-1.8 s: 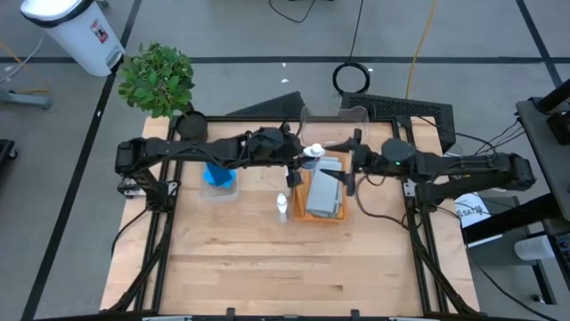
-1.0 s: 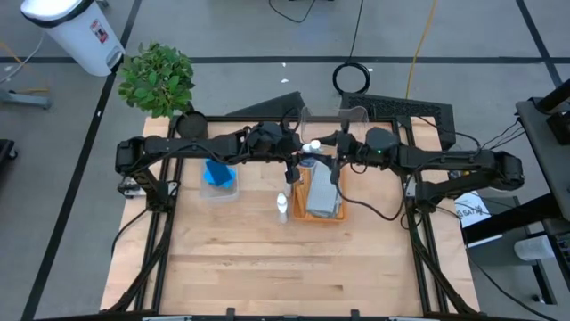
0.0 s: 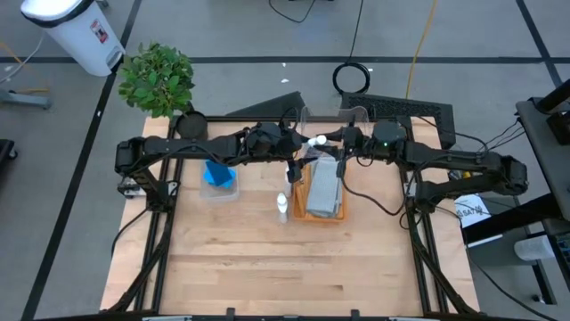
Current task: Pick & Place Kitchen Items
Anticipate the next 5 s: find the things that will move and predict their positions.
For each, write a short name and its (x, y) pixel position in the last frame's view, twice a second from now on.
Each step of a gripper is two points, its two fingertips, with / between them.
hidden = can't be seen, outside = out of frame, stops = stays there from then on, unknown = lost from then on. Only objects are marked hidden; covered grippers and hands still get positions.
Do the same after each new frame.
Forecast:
white bottle with blue label: (315, 149) (331, 130) (349, 119) (352, 119) stops
robot's left gripper: (313, 142)/(317, 159) (310, 137)/(315, 154) (310, 137)/(315, 154) (310, 137)/(316, 154) (310, 137)/(316, 154) (306, 137)/(312, 153) (298, 159)/(299, 176) (292, 160)/(293, 176) (292, 168)/(291, 184) (294, 167)/(293, 182) (293, 168)/(293, 175)
robot's right gripper: (318, 139)/(319, 134) (332, 120)/(335, 116) (350, 106)/(353, 103) (354, 107)/(358, 104) (354, 106)/(358, 104) (354, 105)/(362, 100) (349, 114)/(358, 106) (342, 126)/(350, 116) stops

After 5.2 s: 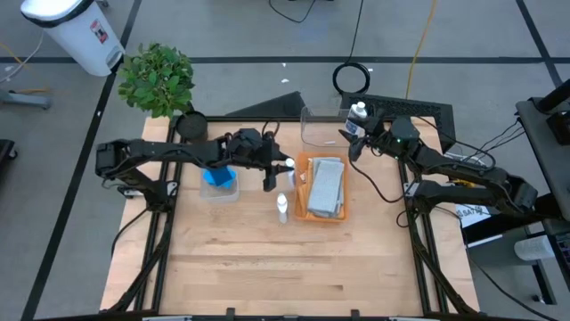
white bottle with blue label: (291, 174) (296, 146) (297, 138) (299, 141) (304, 147) (305, 153) (311, 150) (314, 149) (312, 152) stops
robot's left gripper: (293, 161)/(294, 168) (293, 134)/(296, 140) (291, 125)/(295, 131) (293, 128)/(297, 134) (294, 129)/(302, 145) (292, 136)/(297, 156) (295, 138)/(299, 157) (308, 138)/(311, 156) (310, 144)/(311, 162) (311, 152)/(311, 155) (309, 148)/(309, 150)
robot's right gripper: (341, 127)/(349, 117) (318, 156)/(321, 144) (300, 153)/(306, 140) (298, 142)/(302, 135) (302, 146)/(302, 145) (310, 155)/(310, 154) (313, 153)/(313, 152) (321, 152)/(321, 152) (314, 154)/(314, 153) (314, 156)/(314, 154) (326, 158)/(327, 146)

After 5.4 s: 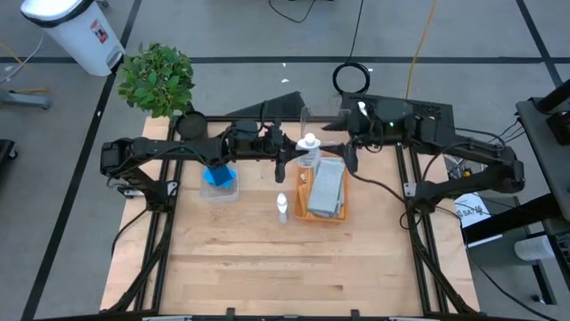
white bottle with blue label: (308, 151) (311, 148) (313, 145) (315, 143) (325, 124) (338, 115) stops
robot's left gripper: (308, 148)/(308, 151) (307, 147)/(307, 150) (307, 147)/(307, 150) (302, 136)/(305, 148) (299, 131)/(305, 147) (299, 131)/(305, 147) (300, 131)/(305, 147) (299, 133)/(304, 149) (297, 144)/(301, 161) (291, 179)/(291, 198) (269, 181)/(269, 197)
robot's right gripper: (323, 146)/(325, 131) (308, 144)/(310, 130) (308, 139)/(309, 134) (318, 135)/(319, 129) (327, 113)/(330, 108) (343, 100)/(346, 97) (339, 106)/(343, 103) (337, 108)/(343, 102) (339, 105)/(348, 97) (334, 113)/(342, 103) (330, 118)/(337, 108)

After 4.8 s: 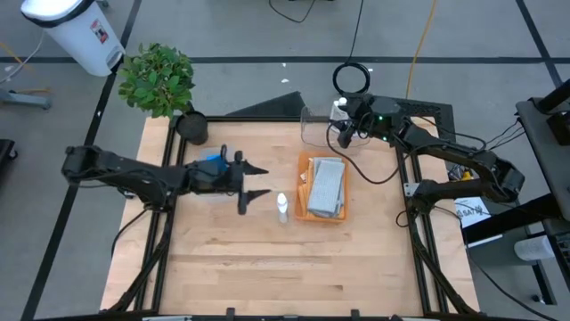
white bottle with blue label: (282, 209) (284, 208) (267, 210) (247, 212) (247, 212) (248, 211) (248, 204) (252, 206) (292, 180) (306, 163) (313, 159)
robot's left gripper: (270, 173)/(272, 190) (276, 189)/(276, 205) (283, 193)/(281, 209) (282, 197)/(280, 212) (254, 202)/(255, 217) (252, 205)/(251, 221) (248, 195)/(251, 210) (255, 202)/(256, 207) (292, 179)/(294, 186) (312, 158)/(313, 164) (320, 160)/(321, 166)
robot's right gripper: (331, 117)/(339, 106) (328, 121)/(335, 110) (326, 124)/(333, 113) (326, 124)/(333, 113) (326, 125)/(332, 114) (326, 125)/(332, 114) (326, 125)/(332, 114) (326, 124)/(332, 114) (325, 126)/(331, 116) (338, 133)/(340, 121) (331, 148)/(331, 135)

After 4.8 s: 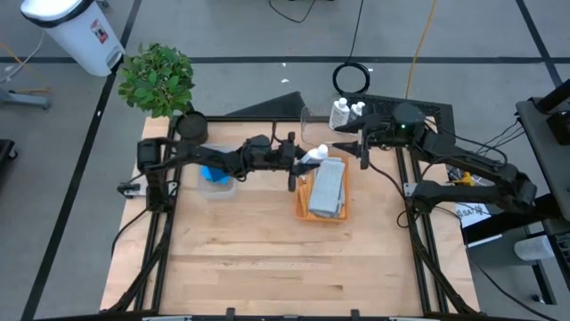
white bottle with blue label: (313, 158) (313, 160) (315, 156) (317, 153) (319, 150) (330, 123) (337, 121) (345, 119) (344, 126) (343, 131) (344, 132)
robot's left gripper: (320, 159)/(320, 166) (321, 160)/(321, 167) (320, 160)/(321, 167) (319, 161)/(321, 173) (290, 142)/(295, 164) (265, 144)/(268, 167) (243, 141)/(248, 163) (228, 143)/(236, 161) stops
robot's right gripper: (336, 141)/(337, 129) (323, 162)/(321, 148) (319, 158)/(319, 150) (319, 159)/(319, 154) (329, 143)/(330, 138) (336, 114)/(338, 109) (342, 111)/(344, 107) (345, 107)/(347, 103) (338, 114)/(341, 110) (342, 121)/(345, 118) (342, 123)/(348, 116)

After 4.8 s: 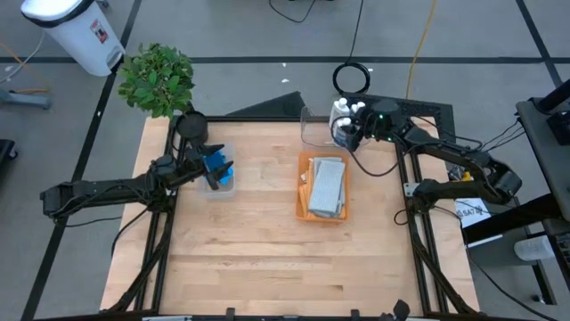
robot's right gripper: (342, 123)/(346, 118) (354, 120)/(361, 113) (368, 130)/(375, 123) (376, 138)/(383, 131) (373, 142)/(380, 135) (371, 144)/(378, 137) (370, 145)/(377, 138) (358, 175)/(359, 165) stops

